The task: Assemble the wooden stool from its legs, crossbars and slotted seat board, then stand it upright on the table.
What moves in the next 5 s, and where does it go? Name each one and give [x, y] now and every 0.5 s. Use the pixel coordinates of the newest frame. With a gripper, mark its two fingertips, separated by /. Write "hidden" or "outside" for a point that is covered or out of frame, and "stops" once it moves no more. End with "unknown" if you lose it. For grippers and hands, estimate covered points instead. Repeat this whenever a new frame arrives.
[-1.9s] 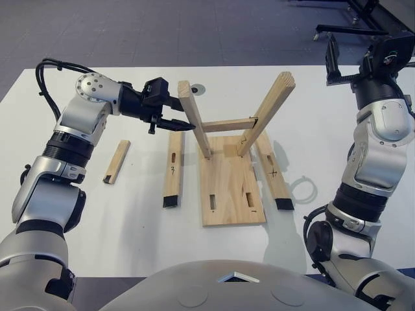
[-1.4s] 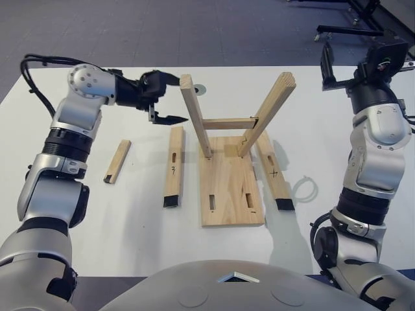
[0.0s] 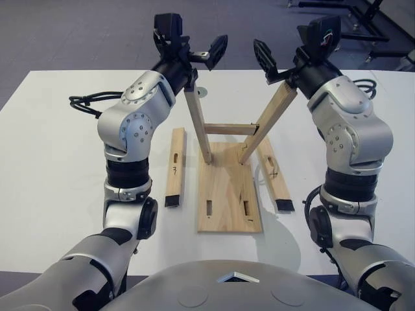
wooden stool seat with two legs and crossbar: [233, 166] [235, 169] [234, 169] [234, 168] [234, 168] [234, 169] [234, 169] [234, 169] [236, 168] [239, 169] [242, 171]
left gripper: [176, 30]/[227, 36] [165, 23]/[216, 29] [152, 45]/[190, 54] [140, 68]/[165, 79] [170, 71]/[179, 75] [174, 78]/[181, 82] [178, 86]/[183, 89] [182, 93]/[185, 96] [186, 92]/[190, 94] [188, 97]/[191, 99] [187, 106]/[191, 109]
right gripper: [255, 40]/[299, 26] [268, 13]/[309, 12] [292, 45]/[321, 41] [316, 78]/[334, 71] [303, 82]/[307, 78] [298, 88]/[303, 83] [293, 93]/[298, 87] [289, 98]/[293, 92] [290, 98]/[295, 92] [292, 100]/[297, 94] [294, 104]/[299, 98]

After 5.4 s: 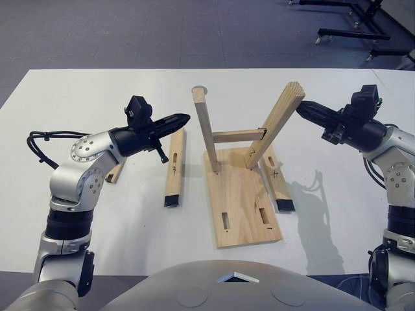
wooden stool seat with two legs and crossbar: [244, 172] [244, 172] [244, 172] [241, 160] [219, 135] [214, 130] stops
left gripper: [186, 114]/[190, 117] [184, 135]/[188, 137] [214, 168]/[219, 171] [218, 160]/[223, 163] [199, 135]/[203, 137] [163, 129]/[167, 130] [131, 136]/[136, 136] [110, 156]/[117, 156] [104, 160]/[123, 160] [107, 166]/[129, 166] [111, 168]/[127, 169]
right gripper: [296, 108]/[301, 101] [275, 177]/[278, 165] [245, 181]/[247, 171] [224, 165]/[225, 156] [218, 150]/[221, 141] [251, 134]/[258, 126] [273, 129]/[283, 123] [266, 141]/[278, 137] [256, 147]/[268, 141] [252, 144]/[264, 139] [255, 140]/[267, 136]

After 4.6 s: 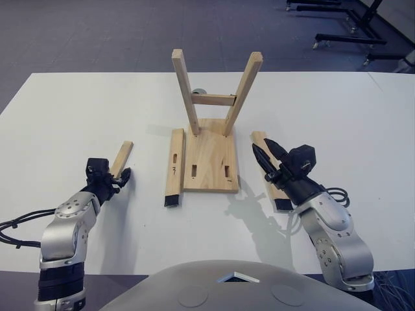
short wooden crossbar: [118, 161] [120, 162] [135, 143] [163, 113] [181, 108] [198, 103] [206, 100] [215, 95] [272, 131] [288, 134] [283, 142]
left gripper: [108, 167]/[130, 168] [112, 168]/[126, 169] [126, 151]/[136, 154] [150, 121]/[161, 129] [166, 116]/[176, 125] [182, 111]/[192, 122] [187, 110]/[198, 121] [180, 106]/[195, 119] [83, 141]/[109, 138] [85, 115]/[116, 110] [109, 90]/[142, 90]
right gripper: [252, 143]/[264, 139] [255, 140]/[268, 135] [250, 124]/[261, 119] [236, 99]/[245, 95] [230, 88]/[239, 86] [224, 77]/[232, 77] [224, 72]/[230, 73] [234, 69]/[241, 69] [281, 109]/[288, 108] [293, 115]/[302, 114] [286, 124]/[295, 122]

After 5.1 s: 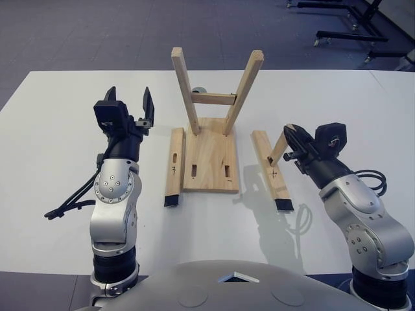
left gripper: [114, 86]/[147, 87] [116, 83]/[150, 84] [119, 83]/[152, 84] [124, 82]/[158, 85] [128, 82]/[160, 86] [127, 78]/[160, 82] [129, 80]/[162, 83] [131, 82]/[163, 86] [134, 82]/[165, 86] [135, 83]/[166, 87] [138, 82]/[169, 87]
right gripper: [284, 126]/[293, 124] [284, 124]/[293, 122] [283, 123]/[292, 121] [284, 124]/[292, 122] [283, 125]/[292, 123] [282, 126]/[292, 125] [285, 108]/[302, 107] [290, 63]/[318, 62] [275, 91]/[298, 91] [271, 83]/[293, 86] [269, 81]/[290, 83]

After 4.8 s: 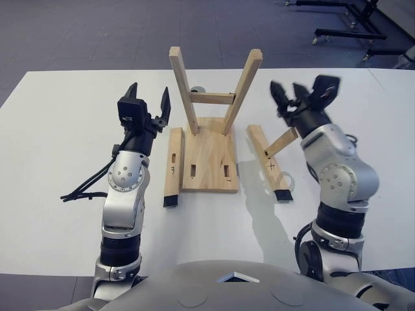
short wooden crossbar: [282, 142] [279, 140] [277, 139] [276, 141] [274, 142] [275, 142] [277, 141] [298, 136] [314, 110] [306, 68] [291, 38]
wooden leg marked 4: [268, 162] [268, 162] [268, 163] [268, 163] [268, 163] [268, 163] [269, 161] [286, 157] [285, 132] [249, 93] [212, 65]
left gripper: [136, 82]/[167, 86] [141, 83]/[172, 87] [143, 85]/[174, 90] [140, 90]/[170, 94] [136, 95]/[167, 98] [140, 92]/[171, 96] [143, 87]/[174, 91] [142, 76]/[172, 81] [152, 73]/[180, 80] [178, 86]/[192, 95] [199, 96]/[200, 106]
right gripper: [272, 81]/[294, 83] [266, 81]/[286, 84] [264, 97]/[285, 100] [268, 136]/[295, 136] [273, 175]/[305, 173] [263, 181]/[292, 174] [269, 179]/[290, 174] [287, 173]/[304, 169] [289, 154]/[305, 150] [266, 135]/[281, 125] [242, 125]/[255, 109]

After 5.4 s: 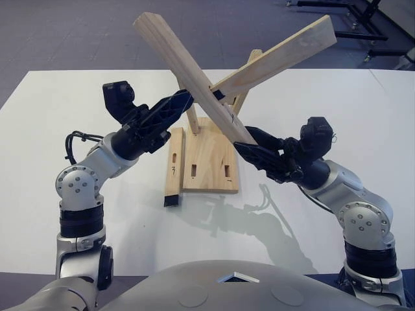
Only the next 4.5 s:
short wooden crossbar: [276, 59] [267, 71] [261, 77] [256, 78] [251, 80] [248, 79] [244, 87] [223, 109] [215, 135] [217, 150]
wooden leg marked 4: [196, 85] [191, 97] [188, 103] [186, 105] [186, 108] [185, 110] [182, 112] [166, 113] [164, 128] [169, 140]
left gripper: [188, 90]/[193, 95] [189, 107]/[196, 105] [190, 115]/[199, 110] [192, 116]/[201, 110] [190, 117]/[199, 111] [188, 116]/[196, 111] [185, 115]/[196, 115] [171, 114]/[185, 127] [168, 127]/[182, 146] [172, 138]/[185, 158]
right gripper: [233, 143]/[245, 127] [230, 152]/[240, 135] [227, 156]/[237, 139] [224, 156]/[235, 139] [221, 158]/[231, 141] [222, 166]/[228, 140] [241, 166]/[241, 137] [259, 160]/[261, 139] [261, 159]/[266, 143] [246, 165]/[259, 146]

